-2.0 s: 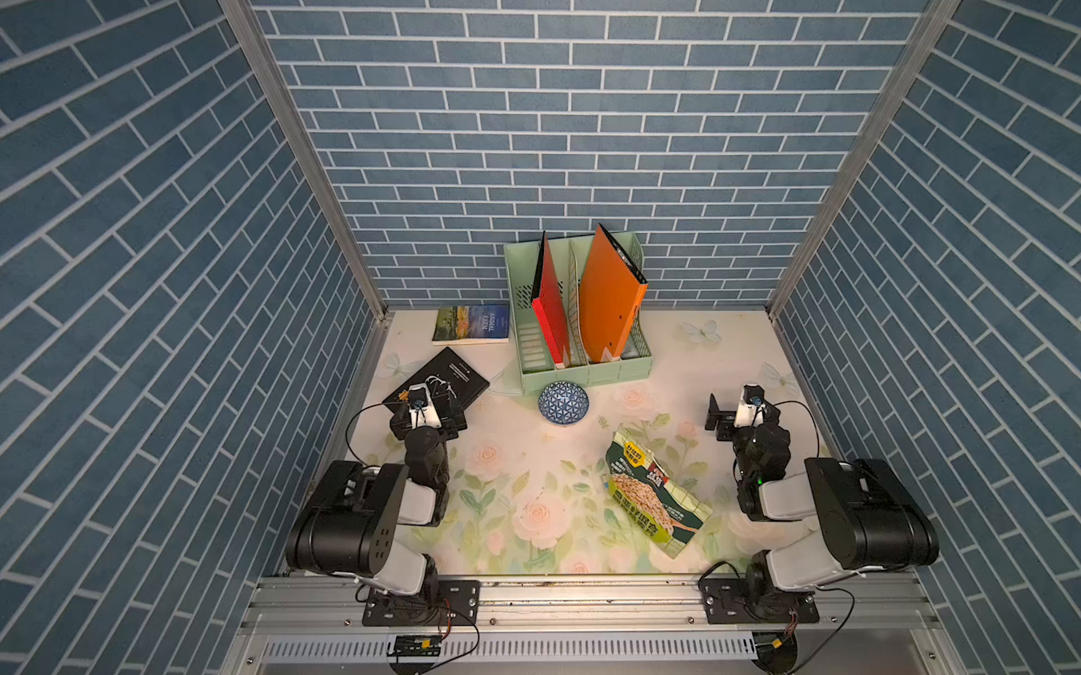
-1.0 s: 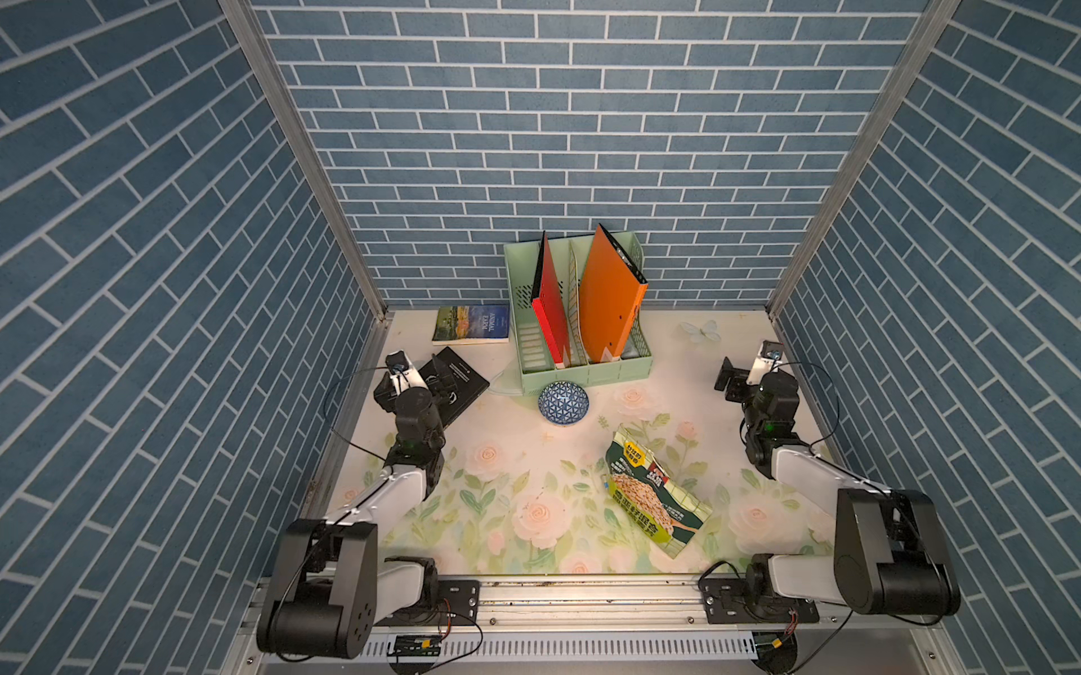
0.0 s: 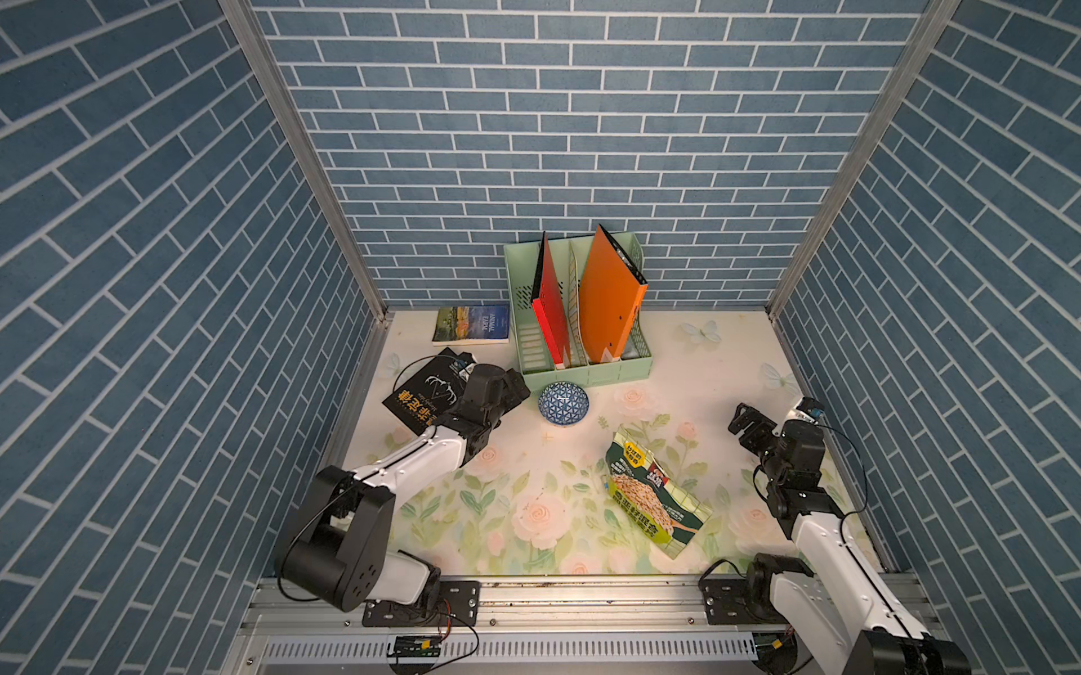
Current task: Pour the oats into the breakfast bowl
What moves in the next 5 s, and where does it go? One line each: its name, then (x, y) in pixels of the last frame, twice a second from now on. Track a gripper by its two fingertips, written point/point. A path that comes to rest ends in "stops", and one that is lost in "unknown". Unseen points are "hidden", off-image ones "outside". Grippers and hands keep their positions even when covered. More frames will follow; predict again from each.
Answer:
blue patterned bowl: (562, 402) (562, 402) (561, 403) (556, 413) (545, 461) (561, 515) (583, 515) stops
green bag of oats: (654, 493) (654, 493) (654, 493) (654, 493) (654, 493) (654, 493) (654, 493) (654, 493) (662, 459) (659, 435) (659, 432)
robot's left gripper: (491, 395)/(520, 376) (527, 409)/(544, 398) (536, 416)/(545, 410) (534, 417)/(537, 415) (521, 463)/(525, 462) (536, 518)/(540, 517) (555, 516)/(559, 516) (554, 502)/(575, 500) (539, 451)/(585, 450) (561, 411)/(606, 409) (594, 385)/(623, 381)
robot's right gripper: (741, 405)/(776, 429) (734, 416)/(769, 441) (729, 417)/(764, 440) (724, 406)/(760, 428) (693, 389)/(732, 399) (678, 396)/(719, 396) (641, 446)/(673, 429) (643, 467)/(659, 457) (663, 428)/(665, 427) (662, 394)/(671, 393) (691, 354)/(708, 360)

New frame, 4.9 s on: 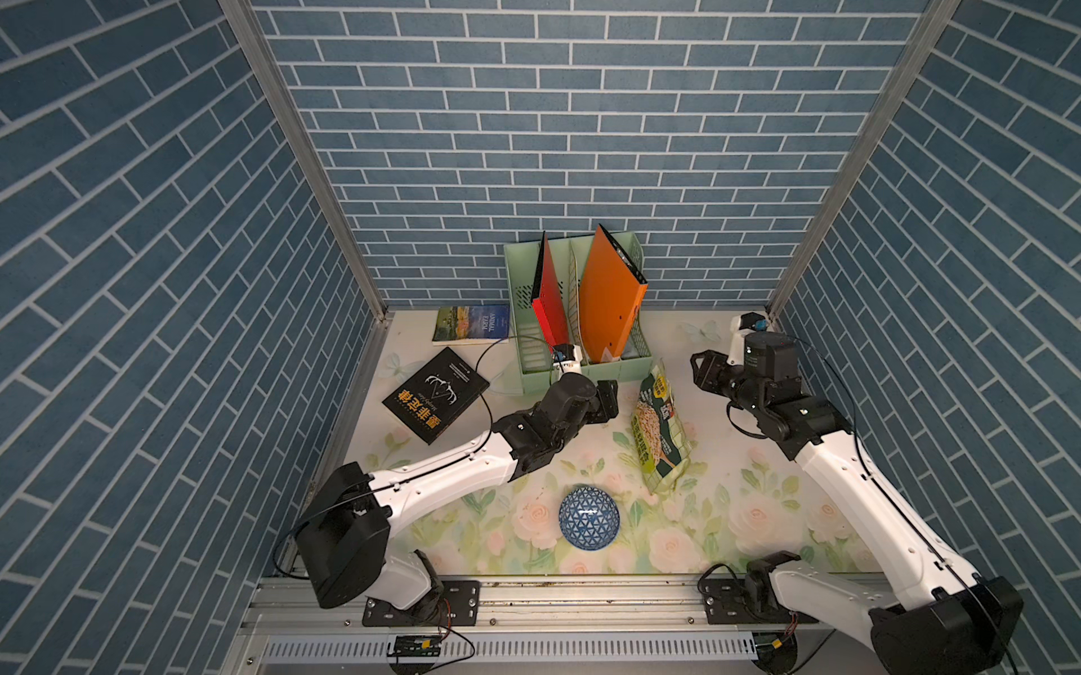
robot's left gripper: (586, 388)/(616, 384) (620, 387)/(645, 385) (628, 396)/(652, 393) (629, 397)/(654, 395) (629, 398)/(655, 395) (629, 397)/(654, 395) (627, 397)/(653, 394) (631, 389)/(650, 386) (642, 388)/(654, 386) (645, 396)/(656, 394) (657, 399)/(658, 398)
robot's right gripper: (691, 358)/(710, 364) (678, 378)/(689, 383) (677, 384)/(687, 387) (671, 390)/(680, 393) (671, 392)/(678, 394) (673, 391)/(679, 393) (671, 392)/(672, 392) (656, 396)/(657, 397) stops

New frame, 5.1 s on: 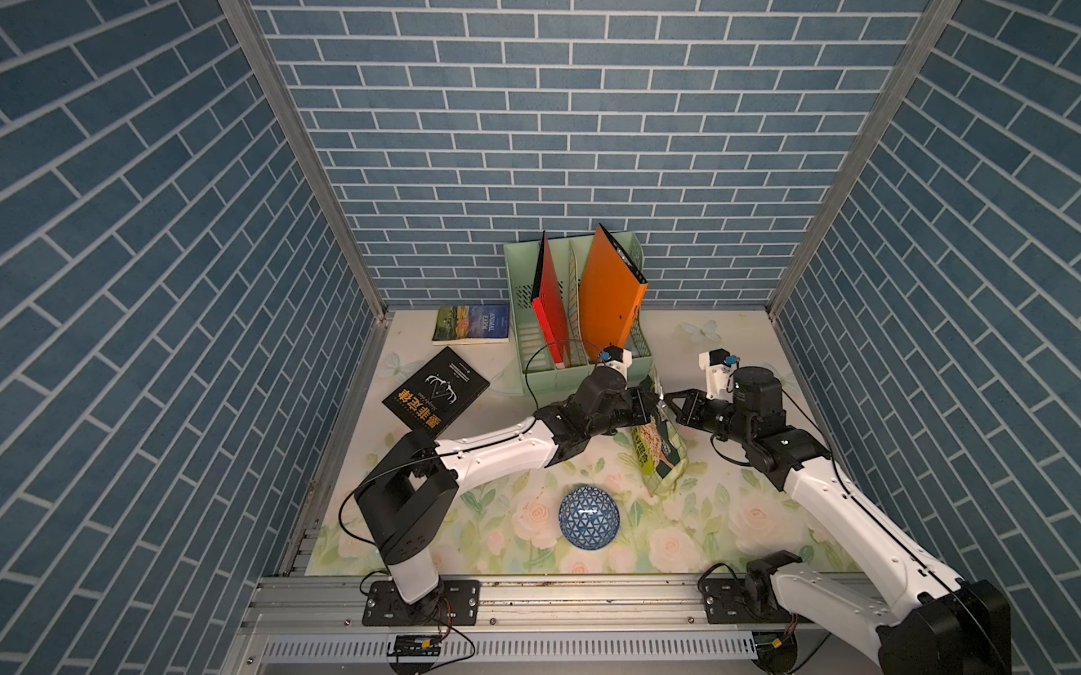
robot's left gripper: (656, 398)/(658, 397) (645, 395)/(646, 395) (648, 395)/(649, 395) (651, 396)/(652, 395) (651, 396)/(652, 396) (651, 396)/(652, 396) (651, 397)/(652, 397) (651, 397)/(652, 397) (648, 391)/(650, 390) (633, 383)/(634, 383) (639, 385)/(640, 385)
robot's right gripper: (666, 397)/(667, 397) (678, 378)/(681, 379) (650, 384)/(661, 386) (653, 399)/(664, 400) (651, 406)/(660, 407) (654, 405)/(659, 406) (655, 404)/(659, 405) (652, 406)/(656, 407) (663, 395)/(664, 395) (685, 380)/(687, 380) (664, 381)/(677, 381)

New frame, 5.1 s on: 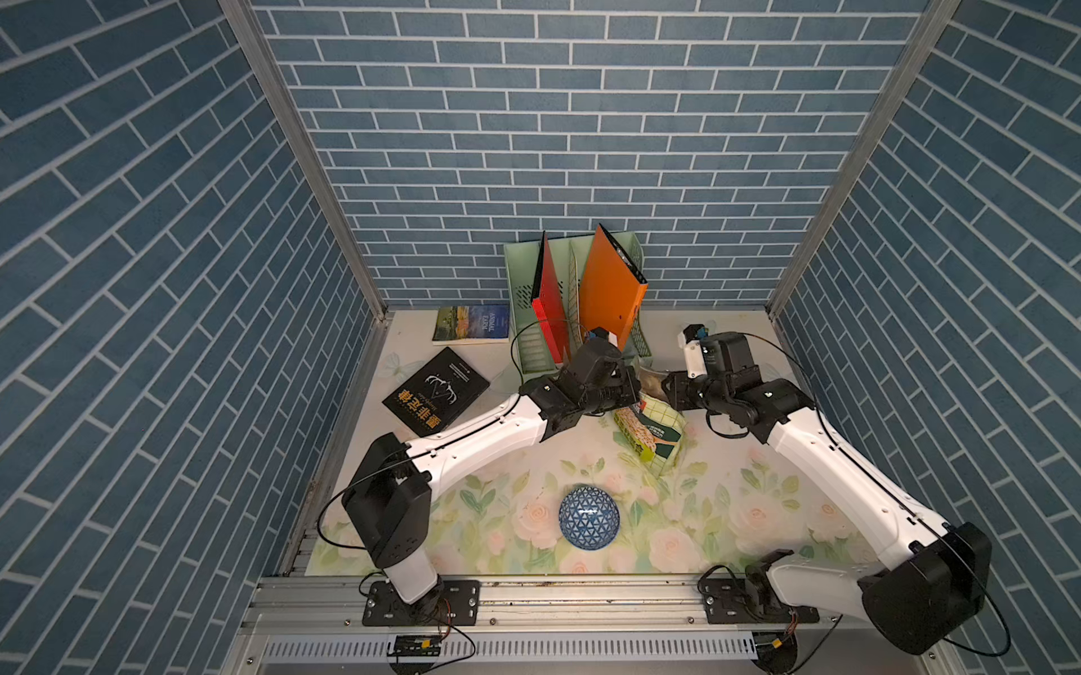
green bag of oats: (649, 420) (654, 417) (649, 409) (632, 412) (628, 410) (627, 412) (627, 412) (627, 412) (623, 407) (620, 400) (618, 391)
robot's left gripper: (639, 385)/(640, 384) (637, 383)/(638, 383) (629, 379)/(630, 379) (622, 375)/(624, 375) (614, 378)/(616, 378) (613, 378)/(614, 378) (613, 378)/(614, 378) (611, 377)/(612, 377) (608, 374)/(610, 374) (590, 366)/(602, 362) (551, 349)/(572, 342)
robot's right gripper: (662, 385)/(679, 383) (682, 385)/(684, 385) (677, 371)/(682, 371) (661, 400)/(699, 396) (640, 450)/(676, 442) (634, 458)/(670, 446) (626, 456)/(660, 443) (618, 451)/(652, 435) (626, 438)/(632, 435) (628, 438)/(634, 435) (631, 427)/(638, 423)

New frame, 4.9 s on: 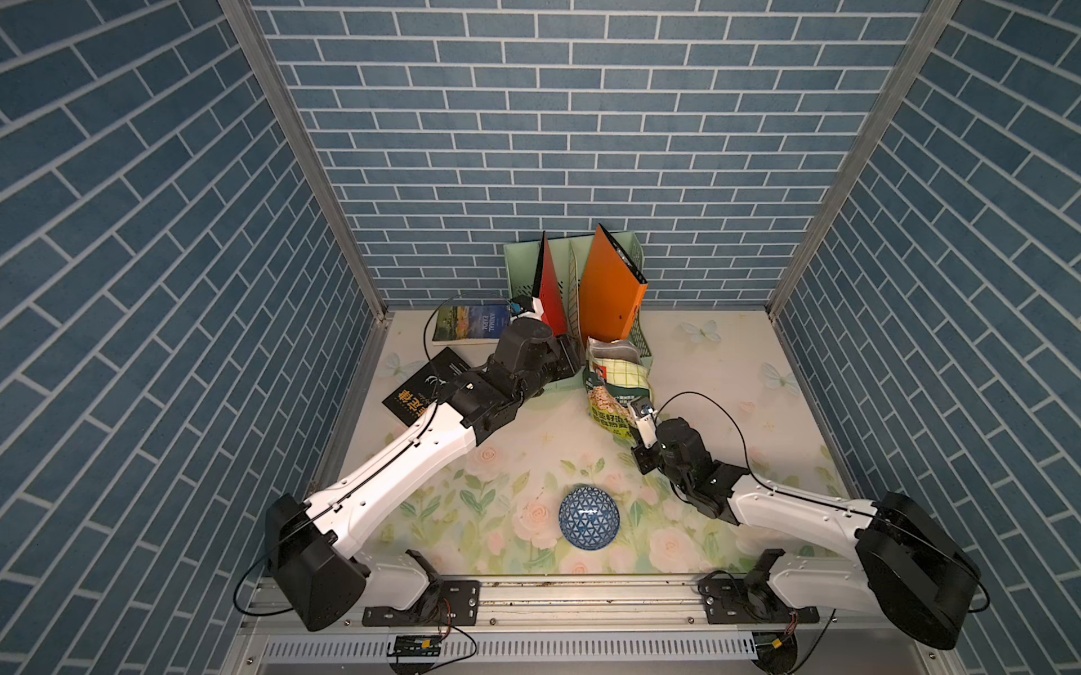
green bag of oats: (618, 393) (613, 373) (622, 381) (637, 415) (648, 435) (651, 451) (655, 465) (655, 473) (652, 480) stops
robot's left gripper: (557, 347)/(579, 341) (528, 349)/(549, 343) (536, 356)/(555, 354) (552, 387)/(566, 387) (562, 408)/(575, 408) (561, 415)/(575, 415) (563, 422)/(578, 420) (567, 428)/(582, 426) stops
robot's right gripper: (631, 429)/(637, 425) (638, 410)/(644, 404) (666, 413)/(671, 405) (693, 437)/(697, 428) (704, 450)/(706, 440) (696, 459)/(696, 449) (705, 468)/(703, 459) (704, 473)/(703, 465) (693, 472)/(692, 466) (691, 474)/(689, 468) (682, 475)/(680, 471)

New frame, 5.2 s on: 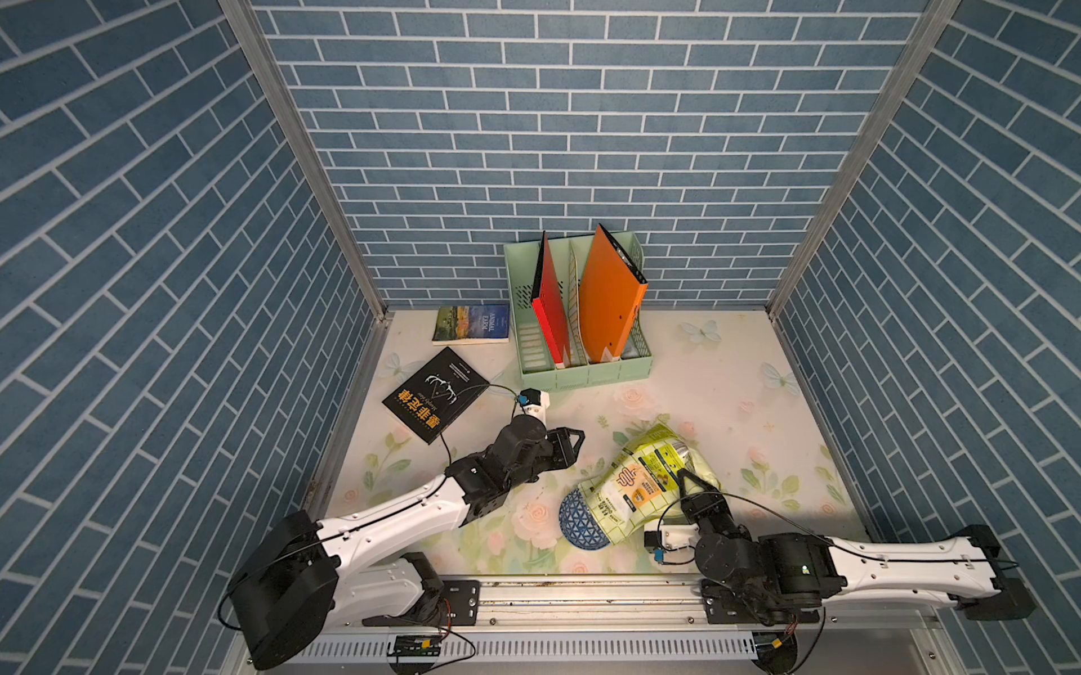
robot's left gripper: (568, 438)/(584, 435) (570, 457)/(589, 454) (585, 464)/(600, 463) (591, 464)/(606, 462) (585, 454)/(602, 452) (576, 450)/(595, 448) (558, 455)/(579, 452) (542, 494)/(565, 494) (549, 511)/(570, 512) (561, 517)/(572, 516) (566, 511)/(569, 511)

